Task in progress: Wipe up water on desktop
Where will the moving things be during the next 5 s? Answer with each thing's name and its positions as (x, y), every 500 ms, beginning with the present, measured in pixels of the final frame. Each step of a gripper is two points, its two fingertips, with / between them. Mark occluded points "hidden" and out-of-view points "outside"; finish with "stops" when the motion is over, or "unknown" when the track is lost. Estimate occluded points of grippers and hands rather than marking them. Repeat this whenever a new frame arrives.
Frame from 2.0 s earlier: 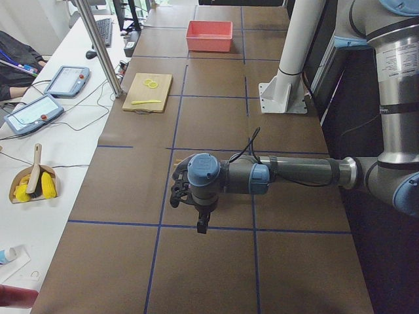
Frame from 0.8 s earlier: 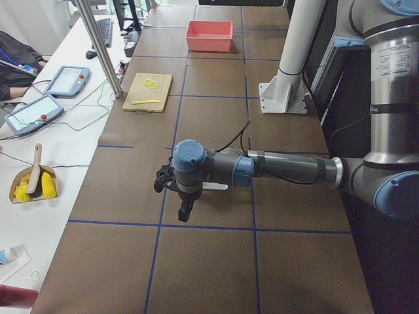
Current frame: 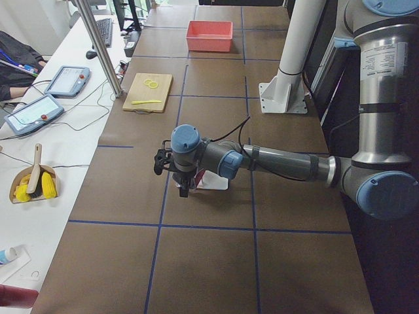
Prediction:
grey and pink cloth: (189, 172) (189, 172) (189, 172) (189, 173) (188, 172) (189, 155) (191, 123) (195, 98) (200, 89) (206, 79) (207, 76)
robot's left gripper: (186, 192)/(189, 172) (192, 173)/(194, 155) (198, 173)/(200, 156) (199, 168)/(199, 164) (199, 164)/(199, 164) (198, 149)/(198, 148) (190, 112)/(189, 112) (199, 81)/(199, 81) (210, 68)/(210, 68) (209, 63)/(209, 63) (205, 60)/(205, 59)
robot's right gripper: (214, 6)/(212, 1) (214, 6)/(212, 1) (214, 6)/(213, 1) (214, 6)/(213, 1) (214, 6)/(213, 1) (212, 5)/(210, 1) (209, 7)/(205, 3) (200, 15)/(193, 11) (197, 26)/(186, 23) (202, 44)/(189, 40) (209, 57)/(196, 53)

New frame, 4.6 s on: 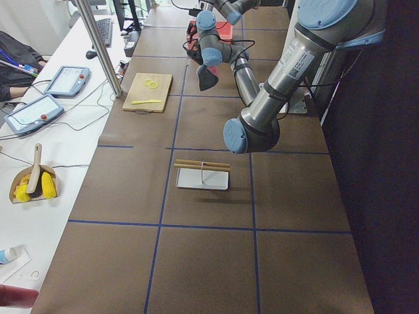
grey and pink cloth: (207, 77) (206, 75) (206, 74) (206, 72) (206, 72) (206, 73) (208, 74) (209, 71) (209, 66) stops
robot's left gripper: (208, 62)/(208, 62) (205, 59)/(205, 59) (206, 58)/(206, 58) (208, 57)/(207, 57) (208, 57)/(207, 57) (208, 58)/(207, 57) (209, 67)/(200, 56) (203, 92)/(197, 77) (200, 128)/(201, 112) (194, 181)/(201, 163) (194, 222)/(201, 199)
robot's right gripper: (204, 48)/(191, 44) (211, 59)/(197, 54) (213, 61)/(200, 57) (212, 62)/(200, 58) (207, 63)/(205, 62) (206, 62)/(206, 62) (206, 62)/(206, 62) (208, 60)/(208, 60) (212, 55)/(212, 55) (215, 53)/(215, 53) (215, 54)/(215, 54)

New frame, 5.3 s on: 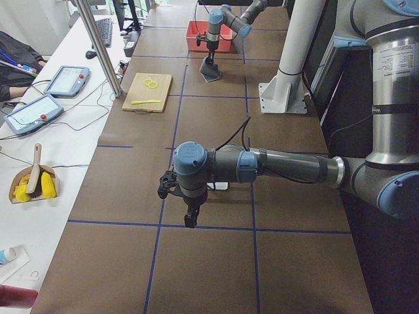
grey and pink cloth: (209, 71) (209, 70) (209, 70) (208, 69) (208, 64) (206, 73) (203, 72) (198, 52) (202, 39) (205, 25) (207, 18)
robot's left gripper: (194, 223)/(201, 200) (194, 222)/(201, 199) (195, 219)/(201, 196) (195, 219)/(201, 195) (195, 219)/(201, 195) (195, 219)/(201, 195) (195, 219)/(201, 195) (195, 218)/(201, 195) (195, 217)/(201, 194) stops
robot's right gripper: (211, 65)/(211, 65) (209, 85)/(209, 85) (211, 80)/(211, 80) (212, 59)/(212, 59) (213, 52)/(213, 52) (211, 65)/(211, 65) (208, 68)/(208, 68) (203, 42)/(203, 42) (204, 15)/(204, 14) (212, 4)/(211, 4) (211, 4)/(211, 4)

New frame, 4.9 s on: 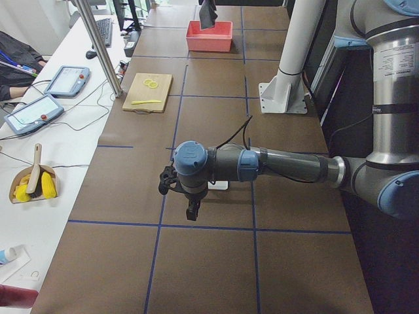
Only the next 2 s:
grey and pink cloth: (208, 14) (206, 30) (206, 33) stops
robot's left gripper: (195, 215)/(201, 191) (195, 215)/(201, 192) (197, 217)/(202, 193) (197, 217)/(201, 193) (204, 229)/(207, 205)
robot's right gripper: (212, 4)/(212, 4) (210, 6)/(210, 4) (212, 6)/(211, 0) (213, 2)/outside (220, 2)/outside

